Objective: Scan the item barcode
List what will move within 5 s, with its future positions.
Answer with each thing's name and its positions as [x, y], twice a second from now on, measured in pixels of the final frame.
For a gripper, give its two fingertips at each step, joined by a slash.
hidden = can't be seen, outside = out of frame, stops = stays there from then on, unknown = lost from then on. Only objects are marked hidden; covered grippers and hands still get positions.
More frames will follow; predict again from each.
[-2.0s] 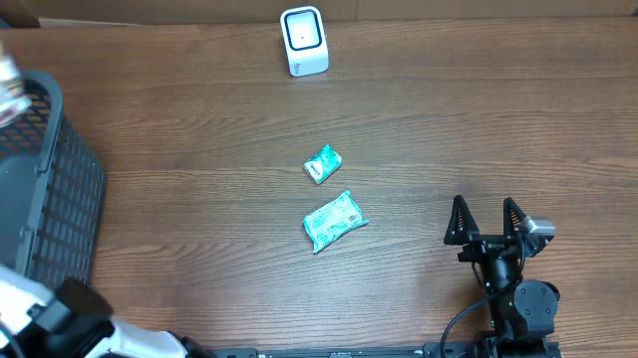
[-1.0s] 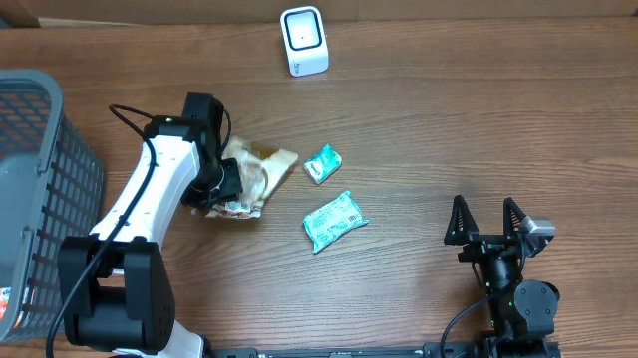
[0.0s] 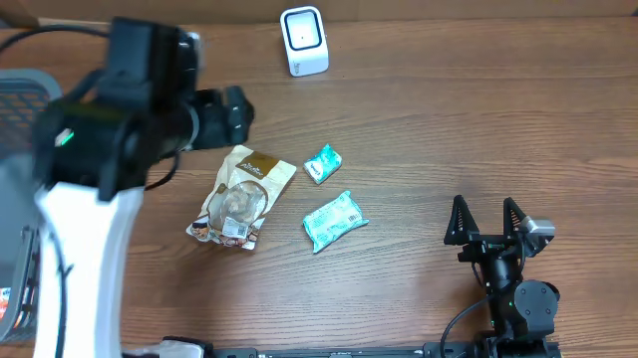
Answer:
robot's left gripper: [186, 123]/[243, 114] [107, 172]/[174, 148] [106, 170]/[174, 150] [54, 151]/[117, 117] outside outside outside outside outside/[8, 241] [5, 313]/[34, 260] [1, 315]/[31, 264]

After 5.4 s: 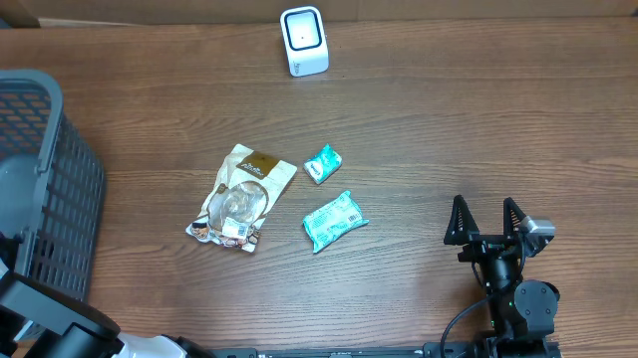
small orange packet: hidden hidden hidden hidden hidden [25, 95] hidden hidden [304, 192] stops
robot's left gripper: [11, 318]/[40, 268] [7, 325]/[36, 274] outside/[9, 276] [16, 294]/[17, 294] [1, 259]/[1, 258] outside [174, 124]/[174, 124] [290, 182]/[290, 182] [264, 186]/[315, 187] [67, 148]/[129, 111] outside/[5, 153]

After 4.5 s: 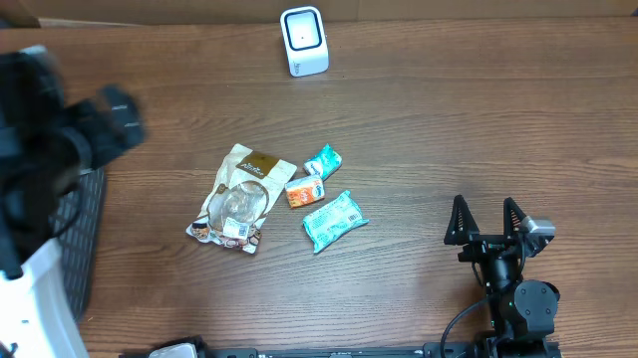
robot's left gripper: [67, 148]/[129, 111] outside/[5, 153] outside outside outside outside outside outside outside outside/[13, 224] outside

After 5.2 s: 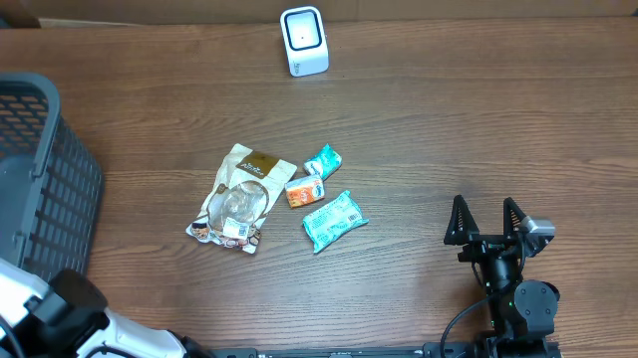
beige and brown snack pouch: [241, 199] [241, 199] [241, 199] [241, 199] [241, 199] [241, 199] [246, 199] [277, 195] stops
white jar with green lid: hidden [182, 76] [270, 113] [338, 151] [271, 156] [183, 181] [206, 198] [238, 196] [223, 175] stops
robot's left gripper: outside [125, 71]/[148, 61] [241, 111]/[263, 112] [348, 139]/[368, 146] [278, 148]/[299, 150] [138, 193]/[159, 186] [189, 196]/[208, 191] [220, 192]/[239, 188] [205, 174]/[225, 172] [193, 190]/[239, 184] [141, 127]/[203, 114]

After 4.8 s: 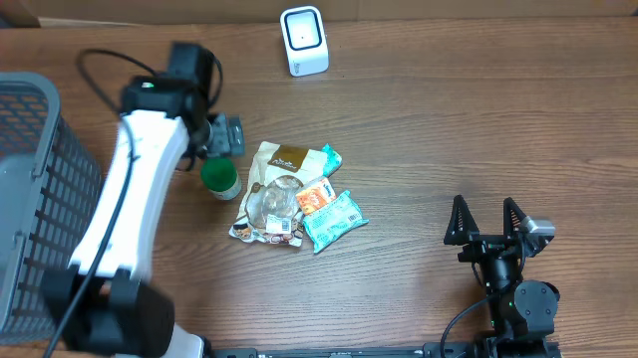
robot's left gripper: [177, 152]/[230, 144] [70, 161]/[136, 133] [43, 183]/[108, 148] stops
robot's right gripper: [458, 198]/[505, 200] [458, 198]/[505, 200] [458, 198]/[505, 200] [458, 198]/[505, 200] [458, 198]/[505, 200] [403, 233]/[433, 216] [402, 258]/[433, 233] [409, 244]/[449, 233] [337, 196]/[354, 195] [301, 206]/[307, 206] [298, 228]/[306, 228]

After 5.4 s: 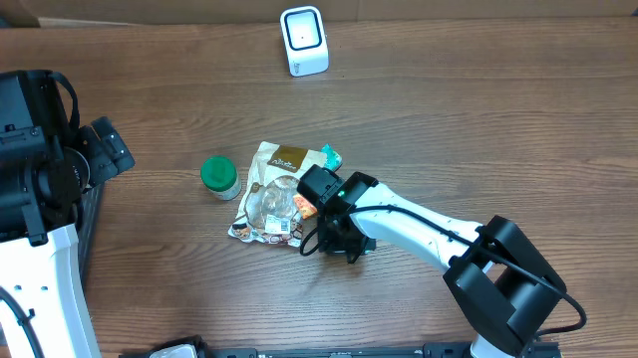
large teal wipes packet: [346, 232] [362, 192] [362, 191] [362, 191] [361, 181] [360, 169] [353, 77] hidden [320, 14] [405, 16] [483, 18]
robot's right gripper: [337, 250]/[346, 249] [396, 207]/[411, 211] [382, 187]/[402, 196] [377, 198]/[378, 198] [384, 164]/[384, 164] [386, 171]/[387, 171] [369, 45]/[369, 45] outside [327, 15]/[327, 15] [329, 28]/[329, 28] [528, 59]/[528, 59]

